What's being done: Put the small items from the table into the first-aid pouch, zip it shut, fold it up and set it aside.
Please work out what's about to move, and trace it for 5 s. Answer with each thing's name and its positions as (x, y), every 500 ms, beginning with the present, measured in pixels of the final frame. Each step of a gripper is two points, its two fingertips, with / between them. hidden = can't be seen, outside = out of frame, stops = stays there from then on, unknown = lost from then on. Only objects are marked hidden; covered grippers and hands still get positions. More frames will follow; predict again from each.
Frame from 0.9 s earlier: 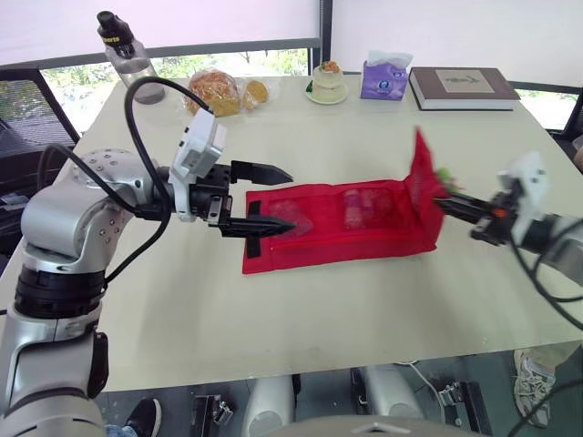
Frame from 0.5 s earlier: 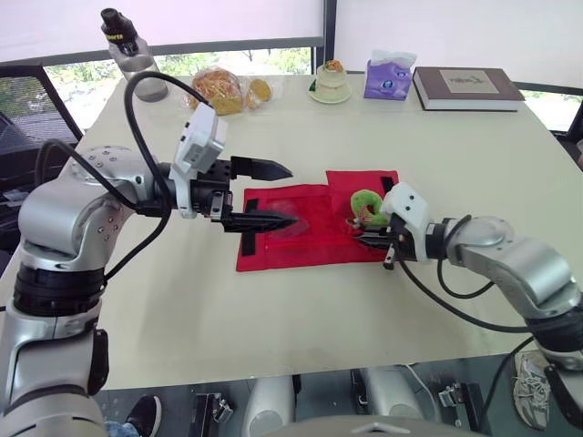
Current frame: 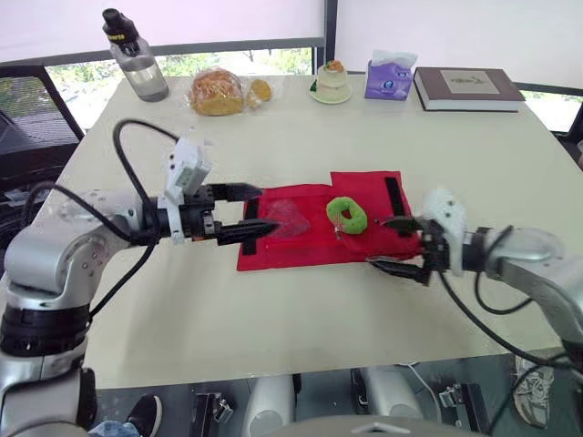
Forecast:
red first-aid pouch: (330, 222) (330, 222) (332, 224) (335, 227) (316, 225) (306, 221) (331, 213) (343, 211) (347, 214) (359, 218) (357, 220)
green plush ring: (346, 216) (346, 216) (349, 218) (353, 219) (336, 222) (323, 225) (329, 229) hidden hidden hidden hidden
left gripper: (263, 191)/(281, 225) (221, 238)/(247, 245) (236, 246)/(251, 251) (251, 254)/(255, 258) (235, 235)/(238, 239) (238, 217)/(240, 222) (319, 204)/(320, 210) (356, 207)/(356, 213) (364, 220)/(363, 225) (388, 229)/(387, 234) (385, 224)/(393, 239)
right gripper: (378, 223)/(366, 260) (429, 178)/(410, 219) (422, 172)/(404, 220) (415, 167)/(399, 220) (372, 193)/(365, 220) (337, 215)/(337, 219) (336, 213)/(336, 219) (368, 204)/(364, 213) (423, 188)/(413, 204) (478, 218)/(455, 250) (485, 223)/(459, 256)

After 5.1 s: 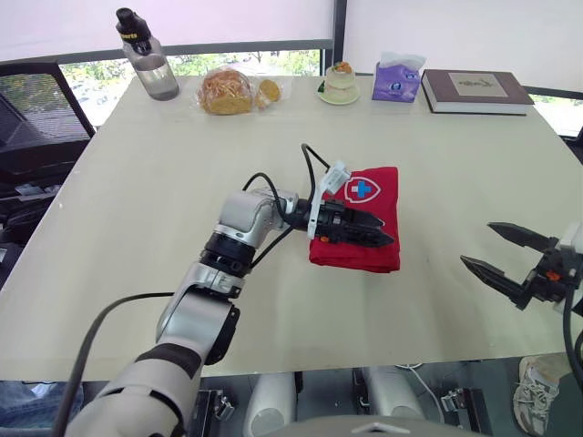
red first-aid pouch: (357, 220) (357, 220) (362, 223) (359, 222) (357, 221) (355, 221) (353, 222) (350, 222) (387, 185) (441, 160) (482, 153)
left gripper: (384, 223)/(394, 240) (404, 206)/(404, 209) (402, 242)/(403, 246) (405, 206)/(406, 209) (379, 171)/(378, 175) (344, 141)/(343, 145) (313, 161)/(315, 186) (282, 181)/(286, 228) (284, 164)/(289, 210) (288, 142)/(296, 188) (292, 124)/(303, 171)
right gripper: (486, 224)/(460, 257) (489, 226)/(463, 259) (495, 228)/(467, 261) (496, 226)/(468, 259) (487, 224)/(458, 255) (475, 221)/(446, 250) (429, 223)/(415, 239) (383, 224)/(384, 229) (412, 185)/(412, 190) (463, 157)/(463, 163) (503, 152)/(503, 162)

